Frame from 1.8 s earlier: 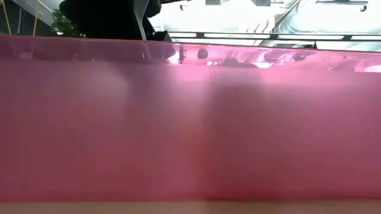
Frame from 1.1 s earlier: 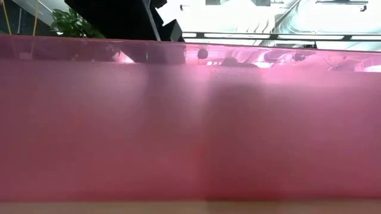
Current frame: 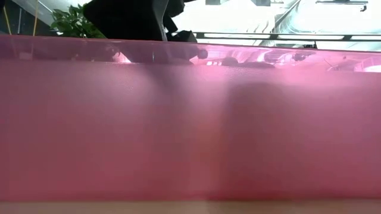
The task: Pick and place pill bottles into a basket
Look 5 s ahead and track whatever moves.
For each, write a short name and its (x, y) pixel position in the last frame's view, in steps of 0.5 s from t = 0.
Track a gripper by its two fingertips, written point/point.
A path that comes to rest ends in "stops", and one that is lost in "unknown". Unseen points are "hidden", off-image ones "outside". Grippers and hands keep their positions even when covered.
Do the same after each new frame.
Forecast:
robot's left gripper: (195, 90)/(177, 74) (194, 89)/(173, 68) (210, 42)/(199, 22) (211, 8)/(209, 0) (214, 30)/(218, 27) (250, 47)/(261, 39) (248, 72)/(259, 68) (248, 74)/(262, 67) (248, 78)/(265, 71) (250, 94)/(266, 87) (256, 101)/(271, 94)

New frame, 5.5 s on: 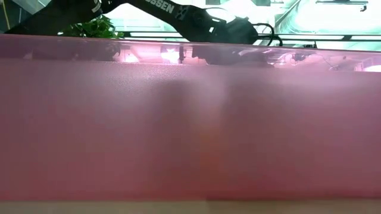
robot's left gripper: (258, 109)/(273, 102) (259, 108)/(274, 101) (259, 116)/(275, 110) (261, 114)/(277, 109) (262, 113)/(271, 110) (263, 112)/(271, 109) (254, 81)/(261, 78) (239, 56)/(244, 51) (225, 31)/(229, 25) (203, 8)/outside outside

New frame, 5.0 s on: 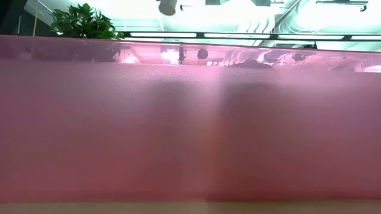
white pill bottle: (168, 4) hidden hidden hidden hidden (135, 17) hidden hidden hidden hidden hidden
robot's left gripper: outside outside outside outside outside (154, 1)/outside (157, 58)/(159, 38) (160, 85)/(163, 72) (163, 91)/(165, 80) (163, 96)/(164, 81) (175, 80)/(174, 56)

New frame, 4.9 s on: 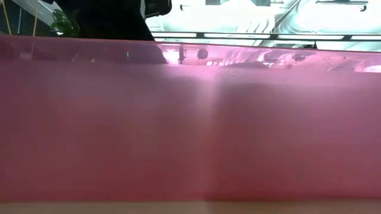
robot's left gripper: (173, 82)/(172, 58) (188, 38)/(192, 13) outside outside outside outside outside outside outside outside outside

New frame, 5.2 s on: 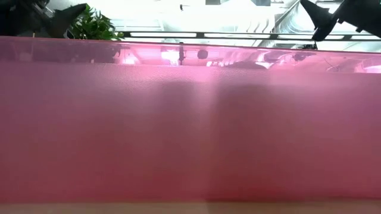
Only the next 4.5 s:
robot's left gripper: outside (89, 14)/outside (95, 37)/(89, 19) (97, 49)/(96, 35) (99, 53)/(100, 41) (115, 51)/(115, 38) (120, 31)/(115, 19) (120, 34)/(115, 20) (115, 56)/(111, 45) (102, 47)/(95, 35)
robot's right gripper: outside outside/(293, 17) outside/(291, 23) outside/(302, 14) outside/(301, 17) outside outside/(316, 3) (352, 3)/(311, 28) (350, 14)/(310, 37) (350, 14)/(310, 38)

